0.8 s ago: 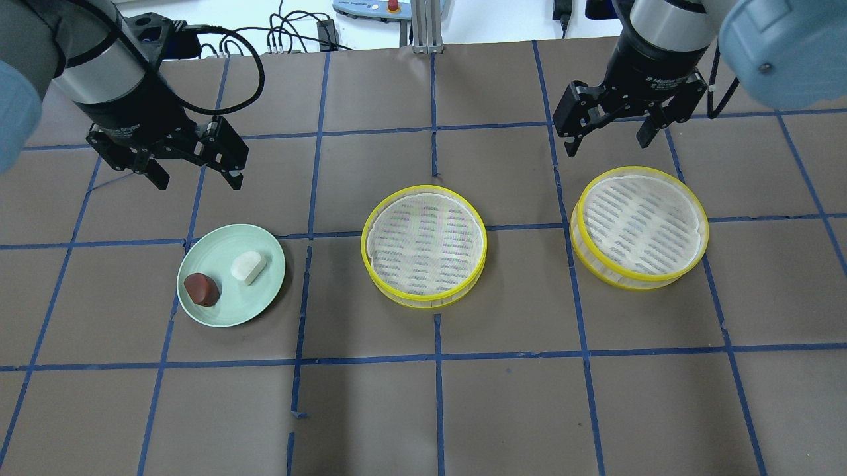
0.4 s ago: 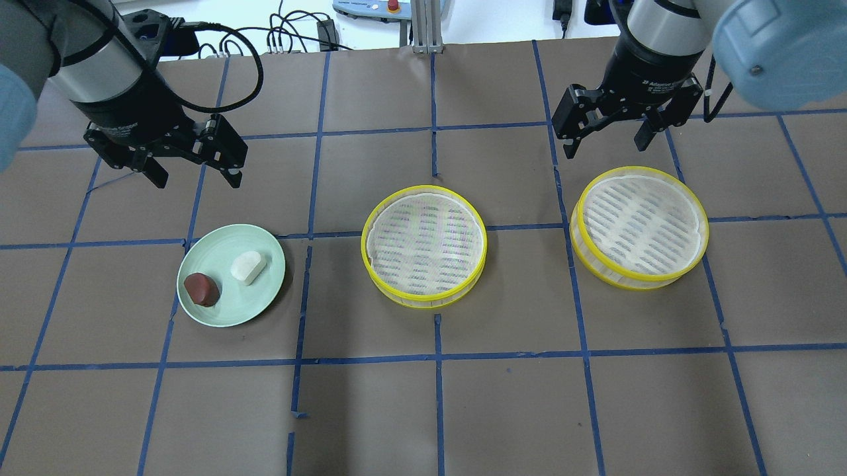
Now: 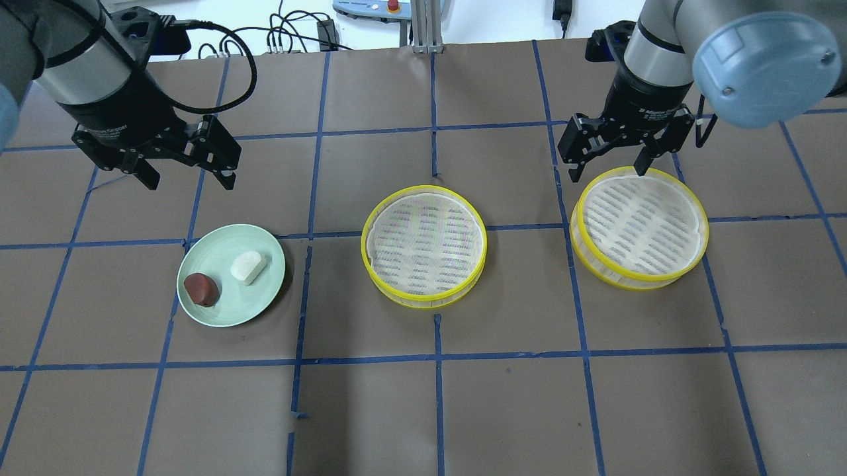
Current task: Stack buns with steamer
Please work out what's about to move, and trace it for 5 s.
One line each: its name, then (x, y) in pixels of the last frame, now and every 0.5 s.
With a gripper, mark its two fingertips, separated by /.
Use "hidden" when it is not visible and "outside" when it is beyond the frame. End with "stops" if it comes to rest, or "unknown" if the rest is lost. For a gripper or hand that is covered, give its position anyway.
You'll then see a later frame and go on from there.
white bun: (247, 267) (247, 267) (247, 267) (247, 267) (247, 268) (246, 263) (267, 239) (360, 231) (396, 235) (389, 238) (389, 238)
yellow-rimmed steamer basket: (639, 227) (639, 227) (641, 229) (642, 231) (645, 225) (629, 201) (578, 190) (569, 192) (568, 193) (563, 194) (511, 202)
robot's left gripper: (157, 177)/(227, 177) (178, 191)/(242, 191) (208, 217)/(261, 221) (226, 239)/(275, 242) (226, 259)/(270, 261) (236, 261)/(247, 261) (260, 228)/(265, 228) (359, 221)/(363, 220) (389, 231)/(408, 225) (362, 224)/(410, 211) (241, 204)/(292, 206)
robot's right gripper: (574, 178)/(634, 173) (639, 175)/(692, 172) (682, 206)/(726, 197) (686, 222)/(705, 219) (696, 217)/(700, 216) (686, 186)/(690, 185) (629, 181)/(633, 181) (624, 184)/(628, 184) (624, 184)/(628, 184) (624, 184)/(628, 183) (601, 185)/(606, 184)

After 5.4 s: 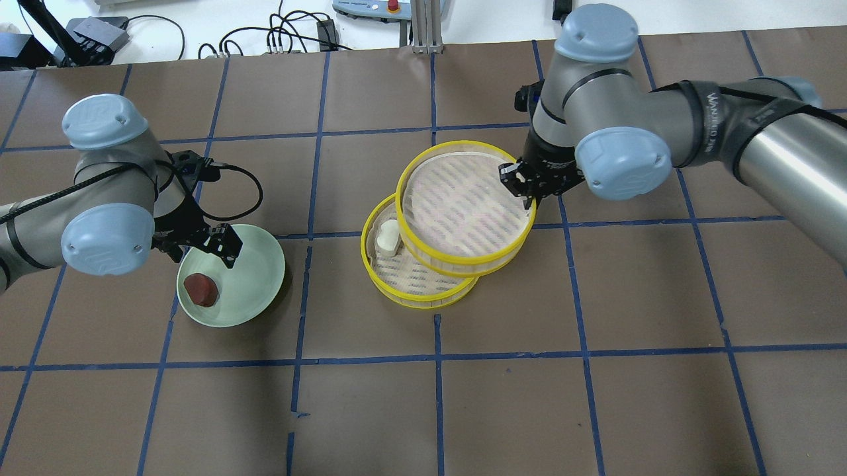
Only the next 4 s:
brown bun: (201, 288) (201, 288) (199, 289) (189, 257) (226, 216) hidden hidden hidden (445, 193)
yellow-rimmed steamer basket: (466, 209) (428, 215) (423, 220) (422, 228) stops
robot's left gripper: (181, 251)/(229, 257) (171, 283)/(216, 287) (187, 292)/(202, 293) (180, 255)/(184, 256) (212, 208)/(217, 208) (296, 191)/(301, 190) (397, 185)/(401, 183) (403, 192)/(431, 178) (329, 161)/(384, 158)
robot's right gripper: (529, 204)/(534, 204) (487, 216)/(492, 216) (485, 221)/(489, 221) (483, 227)/(488, 227) (485, 235)/(490, 235) (473, 219)/(513, 220) (517, 163)/(578, 169) (584, 135)/(659, 144) (599, 131)/(678, 131)

